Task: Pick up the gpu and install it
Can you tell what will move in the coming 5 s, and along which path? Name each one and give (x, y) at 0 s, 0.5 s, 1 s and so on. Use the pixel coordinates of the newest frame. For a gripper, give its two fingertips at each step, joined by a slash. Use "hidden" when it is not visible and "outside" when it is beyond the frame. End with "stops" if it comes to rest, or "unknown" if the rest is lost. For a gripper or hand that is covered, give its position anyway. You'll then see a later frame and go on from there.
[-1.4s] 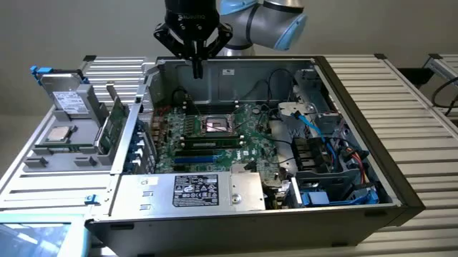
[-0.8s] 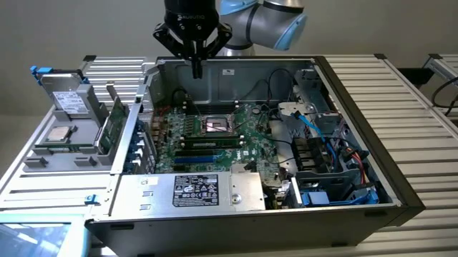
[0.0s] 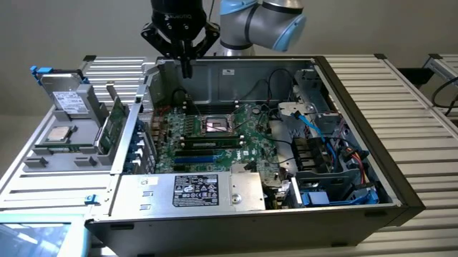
gripper: (189, 75)/(188, 75) (177, 74)/(176, 74) (165, 74)/(164, 74) (153, 74)/(152, 74) (141, 74)/(140, 74) (129, 73)/(128, 73) (118, 73)/(117, 73) (115, 73)/(114, 73) (112, 74)/(111, 74) (110, 77)/(109, 77) (104, 79)/(103, 79)

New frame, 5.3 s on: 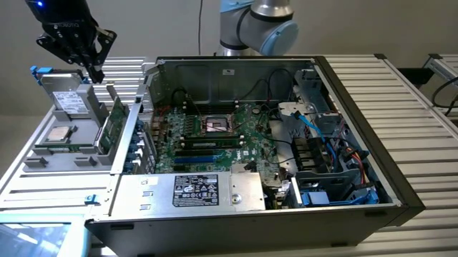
gripper: (100, 81)/(99, 81) (95, 82)/(94, 82) (94, 84)/(93, 84) (95, 86)/(94, 86) (95, 89)/(94, 89) (94, 93)/(93, 93) (95, 96)/(94, 96) (95, 98)/(94, 98) stops

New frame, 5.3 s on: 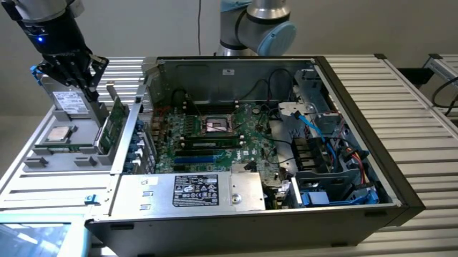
gripper: (95, 100)/(94, 100) (97, 100)/(92, 100) (102, 100)/(86, 100) (101, 101)/(83, 102) (101, 105)/(82, 105) (101, 106)/(83, 106) (103, 109)/(85, 109) (103, 112)/(85, 112) (103, 113)/(85, 114) (105, 116)/(87, 116) (109, 119)/(91, 119)

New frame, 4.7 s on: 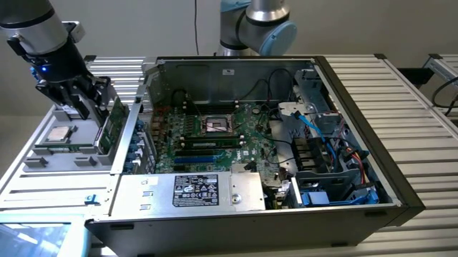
gripper: (105, 117)/(88, 117) (111, 120)/(93, 120) (113, 122)/(96, 123) (114, 125)/(97, 125) (116, 128)/(99, 128) (117, 129)/(100, 130) stops

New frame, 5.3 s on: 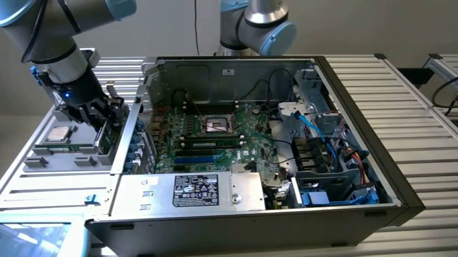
green graphics card: (112, 124) (112, 124) (112, 124) (112, 124) (108, 120) (104, 114) (99, 108) (95, 100) (92, 92) (89, 84) (88, 75)
gripper: (119, 132)/(102, 132) (119, 132)/(103, 132) (115, 132)/(108, 133) (115, 132)/(108, 133) (113, 127)/(105, 127) (109, 120)/(101, 121) (106, 113)/(97, 113) (102, 106)/(93, 106) (98, 98)/(89, 98) (94, 89)/(85, 90) (92, 80)/(83, 80)

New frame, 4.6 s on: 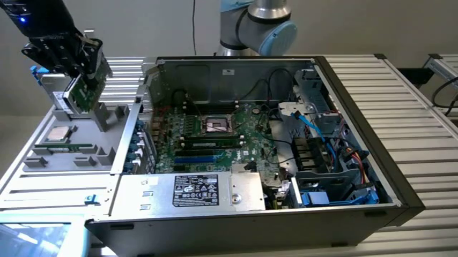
green graphics card: (88, 82) (88, 74) (89, 65) (97, 62) (104, 60) (112, 57) (124, 56) (136, 55) (147, 56) (158, 57) (169, 59)
gripper: (94, 88)/(85, 88) (92, 78)/(82, 78) (96, 69)/(86, 69) (102, 64)/(91, 64) (108, 62)/(98, 61) (120, 60)/(109, 60) (131, 59)/(121, 59) (143, 57)/(133, 57) (155, 58)/(145, 57) (168, 58)/(157, 58) (177, 60)/(166, 60)

